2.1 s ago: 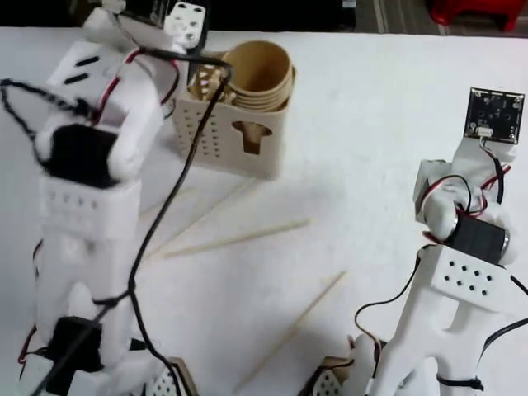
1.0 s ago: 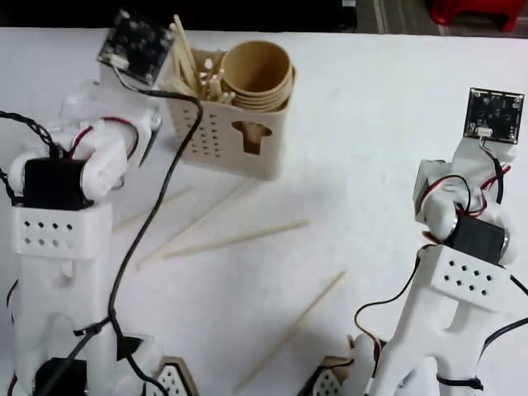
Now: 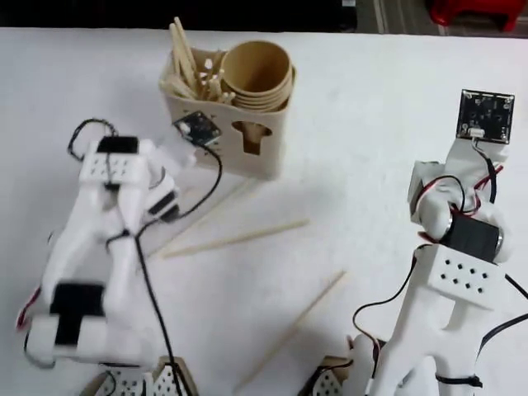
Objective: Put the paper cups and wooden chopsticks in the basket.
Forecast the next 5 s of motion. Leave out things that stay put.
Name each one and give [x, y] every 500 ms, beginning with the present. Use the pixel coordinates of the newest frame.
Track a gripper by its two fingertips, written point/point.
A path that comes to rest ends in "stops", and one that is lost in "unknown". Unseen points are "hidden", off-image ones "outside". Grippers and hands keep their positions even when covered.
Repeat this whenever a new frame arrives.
beige plastic basket: [229, 114] [233, 101] [230, 105] [227, 108] [226, 110] stops
stack of brown paper cups: [257, 83] [261, 62] [258, 68] [255, 74] [254, 78] [254, 81] stops
left gripper: [152, 197]/[171, 219] [152, 167]/[168, 186] [148, 172]/[164, 193] [144, 178]/[160, 199] [143, 188]/[159, 209] [144, 200]/[159, 222] [144, 211]/[158, 232] [139, 214]/[151, 232] [135, 217]/[143, 231] [134, 190]/[141, 200] [134, 143]/[143, 150]

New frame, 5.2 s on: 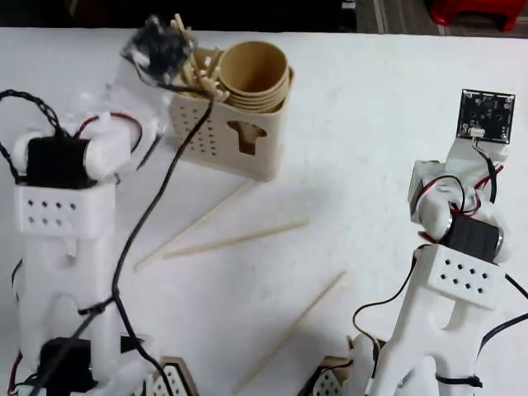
wooden chopstick: [195, 224] [195, 224] [195, 224] [195, 224] [195, 224] [195, 224] [196, 221] [198, 218] [206, 222] [219, 236] [216, 225]
wooden chopstick: [236, 239] [236, 239] [236, 239] [236, 239] [236, 239] [236, 239] [236, 239] [235, 237] [230, 228] [229, 240] [225, 222]
left gripper: [134, 125]/[144, 130] [162, 28]/[173, 30] [163, 41]/[181, 48] [157, 82]/[184, 96] [158, 139]/[185, 162] [176, 202]/[196, 229] [194, 223]/[211, 252] [203, 219]/[218, 248] [202, 220]/[211, 240] [206, 239]/[211, 250] [196, 231]/[202, 241]

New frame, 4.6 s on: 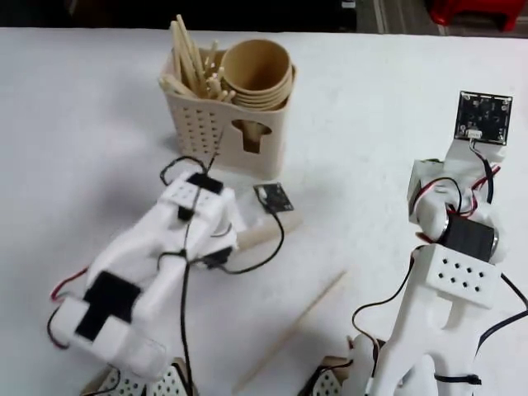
wooden chopstick: [220, 243] [214, 220] [210, 202] [191, 106] [189, 52] [189, 63] [191, 74] [196, 83] stops
wooden chopstick: [231, 246] [224, 216] [219, 199] [197, 100] [190, 42] [187, 48] [181, 58] [164, 80] stops
left gripper: [205, 246]/[210, 257] [194, 227]/[200, 237] [191, 207]/[197, 217] [183, 103]/[196, 109] [178, 17]/[197, 24] [176, 29]/[200, 32] [165, 47]/[194, 47] [114, 90]/[147, 89] [102, 164]/[133, 163] [100, 198]/[129, 196] [102, 201]/[130, 199]
right gripper: [424, 175]/[450, 181] [424, 175]/[450, 181] [424, 175]/[450, 181] [424, 175]/[450, 181] [424, 175]/[450, 181] [424, 175]/[450, 181] [421, 177]/[447, 183] [408, 186]/[435, 191] [366, 216]/[395, 217] [338, 250]/[367, 249] [325, 278]/[353, 275]

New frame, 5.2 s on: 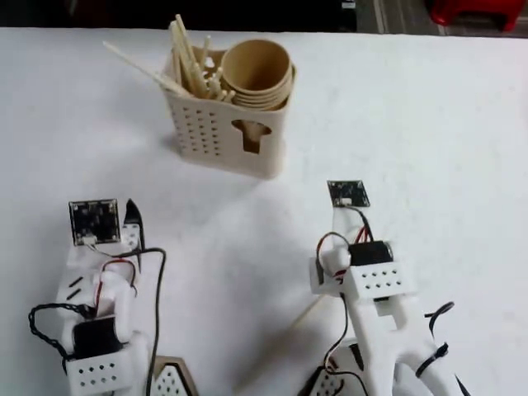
wooden chopstick: [290, 332] [300, 309] [311, 286] [280, 194] [222, 54] [203, 43] [201, 51] hidden hidden hidden [205, 94]
left gripper: [102, 201]/[130, 199] [109, 202]/[130, 199] [116, 202]/[130, 200] stops
right gripper: [322, 285]/[348, 282] [324, 255]/[342, 254] [326, 225]/[336, 226] [286, 146]/[297, 146] [226, 27]/[240, 26] [196, 9]/[210, 5] [175, 22]/[194, 16] [108, 25]/[146, 12] [110, 25]/[139, 10] [124, 26]/[149, 12] [84, 53]/[101, 42]

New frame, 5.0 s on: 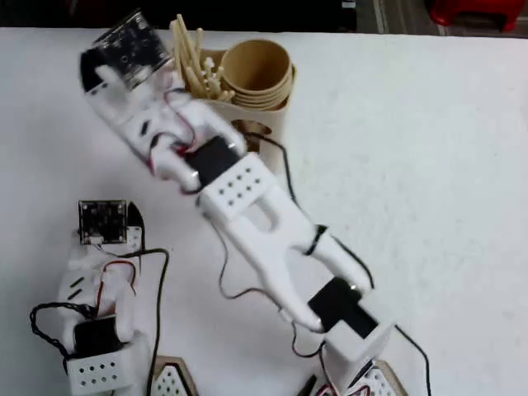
left gripper: [118, 203]/[131, 201] [118, 203]/[131, 201] [118, 203]/[131, 201] [118, 203]/[131, 201] [120, 203]/[133, 201] [128, 203]/[142, 202] [137, 203]/[150, 203] [144, 203]/[157, 203] [144, 205]/[157, 205] [150, 245]/[163, 247] [153, 264]/[165, 266]
right gripper: [84, 53]/[101, 42] [153, 23]/[169, 16] [173, 40]/[189, 34] [182, 69]/[198, 63] [198, 101]/[213, 95] [242, 146]/[258, 141] [286, 191]/[302, 188] [323, 226]/[340, 225] [339, 238]/[356, 240] [347, 257]/[362, 259] [351, 271]/[366, 273]

